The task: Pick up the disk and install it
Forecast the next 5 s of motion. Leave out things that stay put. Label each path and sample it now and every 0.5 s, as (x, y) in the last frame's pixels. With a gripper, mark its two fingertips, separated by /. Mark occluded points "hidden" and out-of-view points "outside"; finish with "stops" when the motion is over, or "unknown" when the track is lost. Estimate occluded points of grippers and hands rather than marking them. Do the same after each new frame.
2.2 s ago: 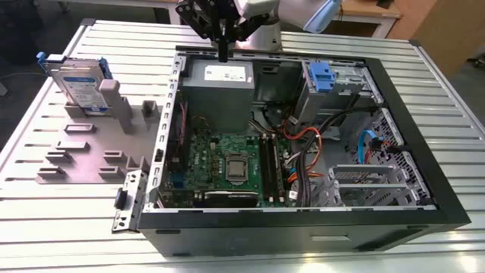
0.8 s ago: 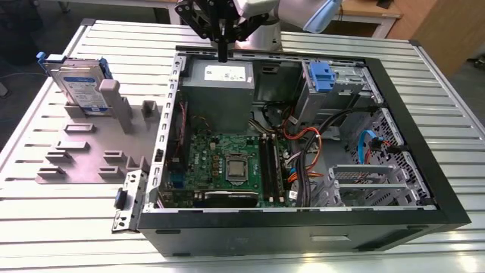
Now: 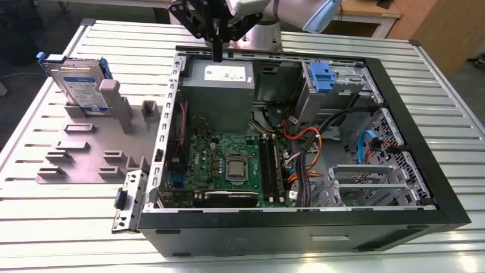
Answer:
gripper: (221, 59)/(220, 59) (219, 59)/(218, 59) (218, 59)/(217, 59) (217, 59)/(217, 59) (217, 59)/(216, 59) (216, 59)/(216, 59) (215, 59)/(215, 59) (213, 59)/(213, 59) (211, 59)/(211, 59) stops

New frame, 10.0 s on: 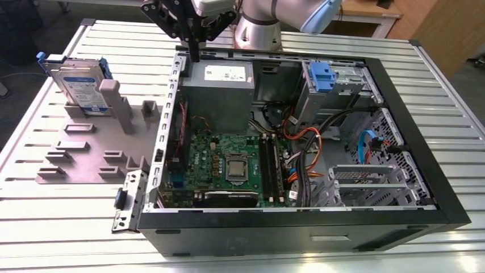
gripper: (199, 59)/(199, 59) (198, 59)/(198, 59) (196, 59)/(196, 59) (196, 59)/(195, 59) (194, 59)/(193, 59) (189, 59)/(189, 59) (188, 58)/(187, 58) (187, 58)/(187, 58) (185, 58)/(185, 58) stops

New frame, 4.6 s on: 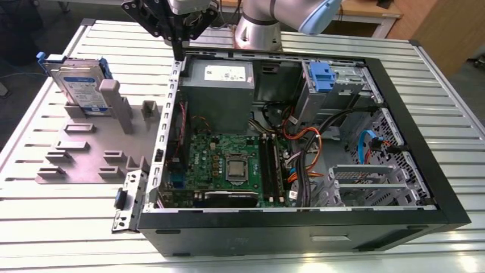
gripper: (184, 58)/(184, 58) (183, 58)/(183, 58) (182, 58)/(181, 58) (181, 58)/(181, 58) (180, 58)/(180, 58) (179, 58)/(178, 58) (177, 58)/(177, 58) (175, 58)/(175, 58) (174, 58)/(174, 58) stops

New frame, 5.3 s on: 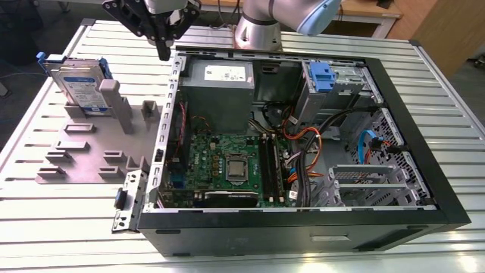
gripper: (169, 58)/(169, 58) (168, 58)/(168, 58) (167, 57)/(167, 57) (163, 56)/(162, 56) (160, 56)/(160, 56) (159, 56)/(159, 56) stops

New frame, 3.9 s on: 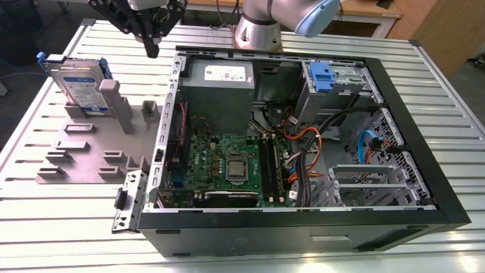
gripper: (157, 56)/(157, 55) (157, 56)/(157, 56) (156, 56)/(156, 55) (156, 56)/(155, 55) (155, 56)/(154, 56) (154, 56)/(154, 55) (152, 55)/(152, 55) (150, 55)/(150, 55) stops

